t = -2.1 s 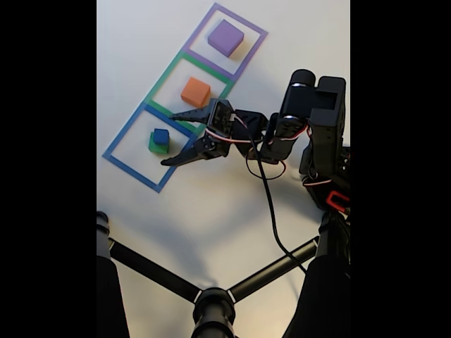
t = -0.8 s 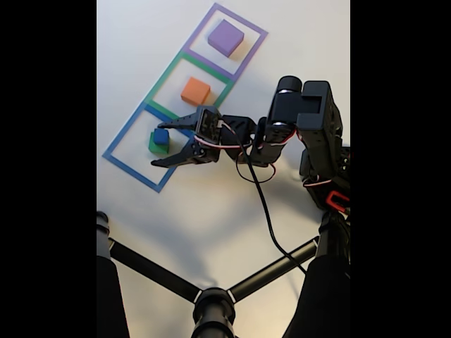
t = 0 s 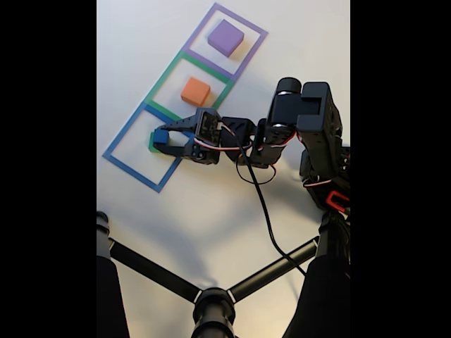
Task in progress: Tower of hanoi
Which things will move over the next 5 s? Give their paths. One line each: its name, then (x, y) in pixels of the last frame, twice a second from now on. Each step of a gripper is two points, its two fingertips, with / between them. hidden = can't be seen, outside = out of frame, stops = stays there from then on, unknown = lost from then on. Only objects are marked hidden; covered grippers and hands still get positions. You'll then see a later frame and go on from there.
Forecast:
small blue cube: (161, 137) (160, 138) (141, 128) hidden hidden hidden (259, 0) (250, 3) (237, 11) (231, 19) (226, 25)
black robot gripper: (157, 128)/(154, 144) (156, 130)/(152, 146) (140, 118)/(133, 137) outside outside outside (265, 0)/(248, 3) (256, 0)/(239, 6) (242, 5)/(227, 14) (235, 13)/(220, 22) (231, 19)/(216, 28)

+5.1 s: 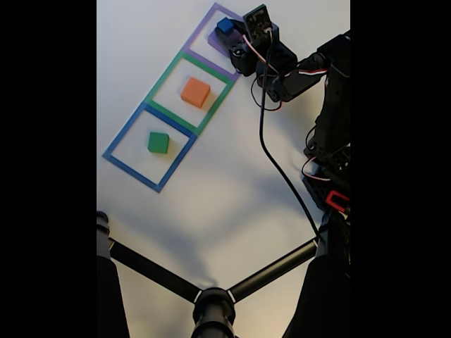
black robot gripper: (230, 20)/(216, 30) (231, 22)/(217, 32) (232, 23)/(213, 35) (238, 21)/(214, 37) (254, 16)/(230, 33) (269, 12)/(247, 30) (232, 75)/(226, 88) (217, 85)/(209, 110) (201, 95)/(192, 131) (186, 105)/(175, 153) (177, 116)/(168, 163)

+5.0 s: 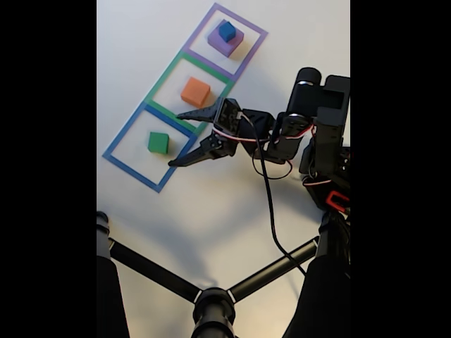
green cube: (159, 142) (159, 142) (159, 142) (159, 142) (159, 142) (159, 138) (158, 139) (147, 134) (176, 107) (216, 75) (256, 43)
black robot gripper: (177, 116)/(168, 163) (171, 119)/(164, 166) (165, 122)/(159, 169) (159, 125)/(154, 170) (159, 126)/(151, 163) (159, 126)/(152, 150) (158, 128)/(151, 150) (147, 123)/(140, 146) (180, 96)/(167, 119) (224, 65)/(206, 87) (268, 33)/(244, 55)

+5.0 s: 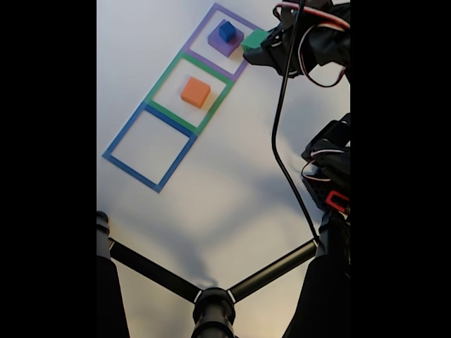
green cube: (256, 43) (233, 56) (210, 69) (198, 81) (196, 85) stops
black robot gripper: (268, 33)/(244, 55) (242, 47)/(221, 67) (216, 60)/(198, 80) (203, 72)/(188, 90) (200, 75)/(186, 94) (198, 74)/(182, 96) (184, 50)/(167, 72) (226, 18)/(209, 36) (284, 10)/(266, 24) (320, 8)/(298, 24) (286, 10)/(257, 31)

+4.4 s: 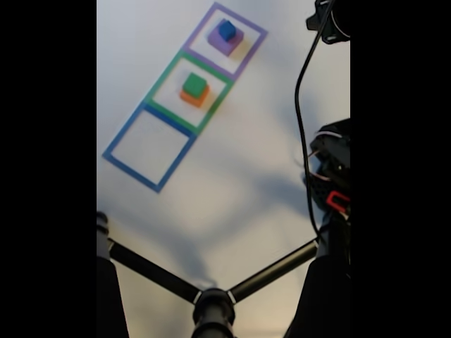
small blue cube: (227, 31) (227, 31) (227, 31) (227, 31) (227, 31) (227, 31) (227, 31) (228, 30) (226, 30) (218, 1) (261, 25)
black robot gripper: (326, 7)/(307, 23) (293, 10)/(265, 29) (259, 13)/(223, 36) (249, 20)/(213, 43) (242, 26)/(208, 49) (235, 26)/(205, 47) (233, 25)/(209, 40) (233, 24)/(219, 34) (231, 25)/(217, 35) (227, 0)/(209, 7) (272, 18)/(251, 36)

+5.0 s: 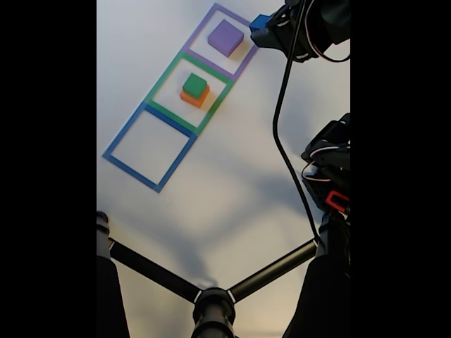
small blue cube: (261, 25) (227, 49) (202, 66) (196, 70) (196, 73) (198, 77) stops
black robot gripper: (272, 18)/(251, 36) (236, 41)/(219, 58) (208, 57)/(194, 74) (200, 61)/(188, 77) (202, 65)/(188, 80) (202, 68)/(191, 84) (201, 69)/(184, 92) (185, 44)/(165, 71) (246, 19)/(219, 33) (311, 0)/(276, 2) (318, 0)/(277, 6)

